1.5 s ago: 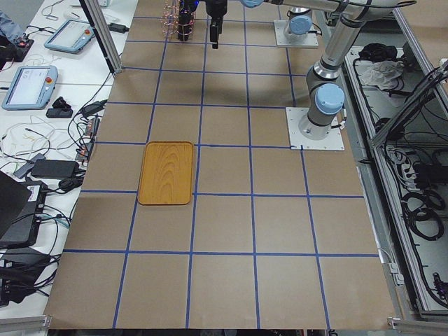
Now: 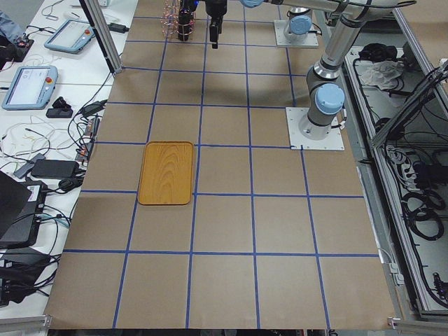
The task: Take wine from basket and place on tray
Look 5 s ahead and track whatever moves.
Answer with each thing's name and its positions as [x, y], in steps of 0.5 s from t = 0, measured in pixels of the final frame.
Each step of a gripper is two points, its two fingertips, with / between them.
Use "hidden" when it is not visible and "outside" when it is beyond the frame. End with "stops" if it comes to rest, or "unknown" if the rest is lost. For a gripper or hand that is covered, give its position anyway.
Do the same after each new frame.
dark wine bottle: [186, 13] [185, 9] [185, 5] [186, 2] [189, 1] [192, 1] [200, 3] [204, 14] [205, 32] [210, 43] [216, 54]
robot's right gripper: outside outside outside outside outside outside outside outside [206, 12]/[206, 8] [212, 33]/[213, 29] [219, 44]/[220, 40]

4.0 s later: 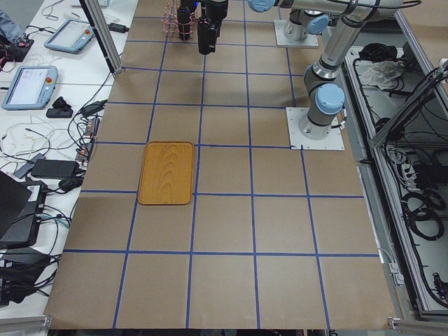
dark wine bottle: [205, 34] [211, 44] [217, 55] [222, 65] [224, 68] stops
robot's left gripper: [212, 52]/[216, 38] [213, 52]/[217, 38] [213, 54]/[217, 39] [214, 54]/[218, 39] [214, 54]/[218, 39] [214, 54]/[218, 39] [215, 54]/[218, 40] [217, 47]/[218, 33] [220, 47]/[221, 34] [218, 53]/[220, 40] [222, 55]/[224, 42]
robot's right gripper: [206, 14]/[207, 10] [213, 34]/[213, 30] [220, 45]/[220, 41] [222, 48]/[223, 44] [223, 49]/[224, 44] [224, 50]/[226, 40] [218, 32]/[221, 22] [206, 6]/outside outside outside outside

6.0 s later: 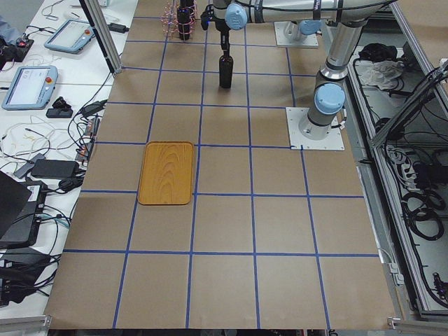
dark wine bottle: [226, 68] [222, 67] [213, 72] [194, 92] [178, 118] [171, 140] [164, 161] [164, 169] stops
robot's left gripper: [227, 53]/[227, 49] [225, 50]/[226, 46] [213, 54]/[214, 50] [193, 75]/[194, 69] [176, 102]/[178, 96] [166, 132]/[168, 125] [163, 150]/[165, 142] [163, 157]/[165, 149] [163, 158]/[165, 151] [163, 161]/[167, 147] [166, 141]/[171, 122]

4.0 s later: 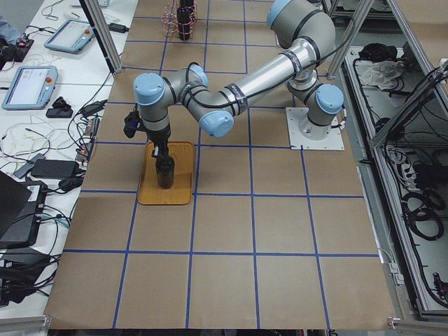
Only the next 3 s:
robot's left gripper: [163, 158]/[165, 151] [163, 161]/[167, 146] [166, 137]/[172, 118] [177, 93]/[183, 77] [193, 60]/[198, 44] [203, 47]/[209, 34] [206, 48]/[212, 33]

